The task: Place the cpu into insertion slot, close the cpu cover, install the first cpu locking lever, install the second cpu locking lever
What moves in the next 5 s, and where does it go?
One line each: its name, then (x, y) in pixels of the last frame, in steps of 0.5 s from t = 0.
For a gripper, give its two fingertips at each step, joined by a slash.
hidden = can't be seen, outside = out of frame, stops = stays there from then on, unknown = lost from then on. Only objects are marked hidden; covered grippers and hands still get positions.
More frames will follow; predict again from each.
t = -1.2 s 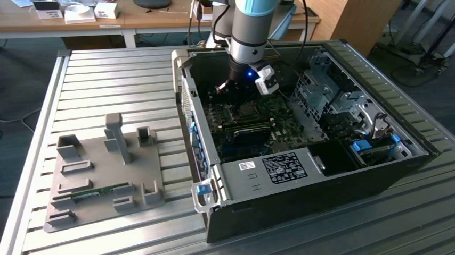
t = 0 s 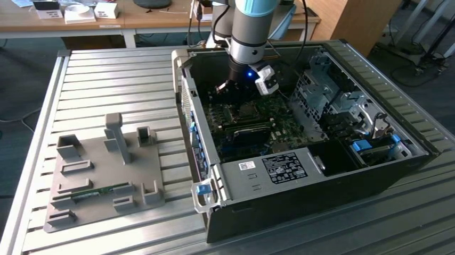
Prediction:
gripper: (237, 111)/(237, 111) (237, 111)/(237, 111) (237, 111)/(237, 111) (237, 110)/(237, 110) (238, 109)/(237, 109) (238, 107)/(238, 107) (238, 106)/(238, 106) (238, 106)/(238, 106) (240, 106)/(240, 106) (243, 105)/(243, 105) (246, 105)/(246, 105)

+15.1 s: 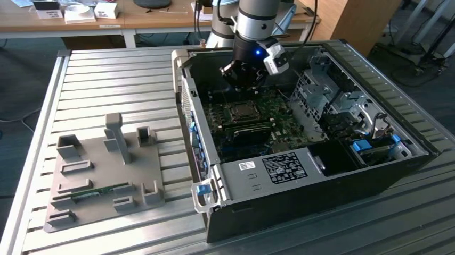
gripper: (242, 97)/(242, 97) (242, 97)/(242, 97) (242, 97)/(242, 97) (240, 97)/(240, 97) (238, 97)/(238, 97) (236, 98)/(235, 98) (233, 98)/(233, 98) (232, 98)/(232, 98) stops

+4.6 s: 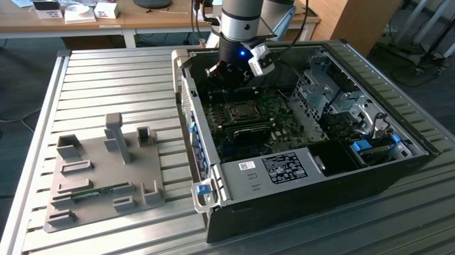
gripper: (231, 98)/(230, 98) (229, 99)/(229, 99) (229, 98)/(228, 98) (228, 96)/(227, 96) (226, 96)/(226, 96) (225, 96)/(224, 96) (223, 97)/(223, 97) stops

